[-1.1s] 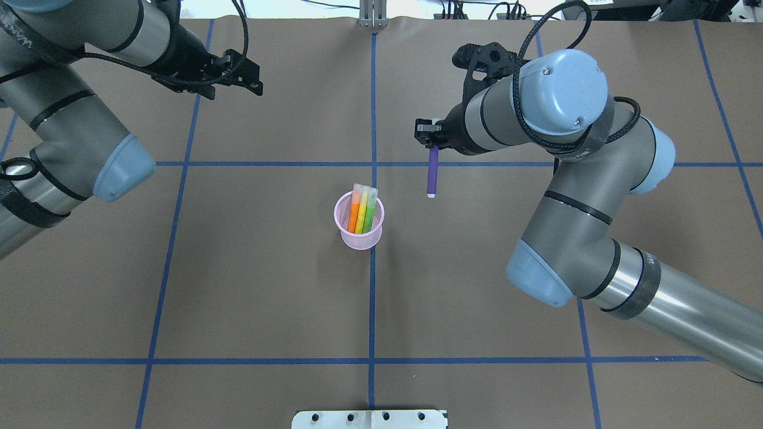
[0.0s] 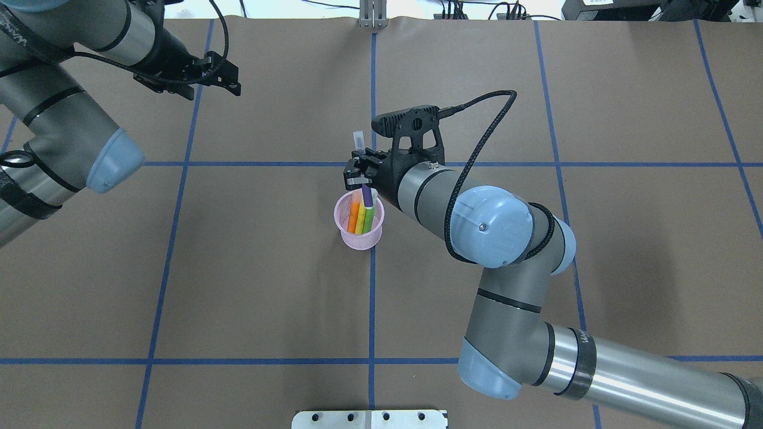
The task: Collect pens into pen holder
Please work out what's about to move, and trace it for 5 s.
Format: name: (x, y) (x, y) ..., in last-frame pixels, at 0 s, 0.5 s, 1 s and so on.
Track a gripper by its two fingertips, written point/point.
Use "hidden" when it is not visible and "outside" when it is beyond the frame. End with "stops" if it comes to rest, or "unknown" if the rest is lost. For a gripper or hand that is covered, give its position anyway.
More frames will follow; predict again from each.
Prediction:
purple pen: (364, 170) (354, 189) (351, 202) (347, 214) stops
robot's left gripper: (193, 98)/(236, 94) (189, 102)/(231, 99) (187, 103)/(230, 100) (175, 97)/(217, 95) (65, 67)/(110, 74) outside outside outside outside outside outside
robot's right gripper: (351, 160)/(360, 157) (344, 176)/(352, 173) (336, 179)/(351, 174) (323, 187)/(372, 171) (430, 180)/(482, 167) (596, 130)/(653, 121) (733, 139)/outside outside outside outside outside

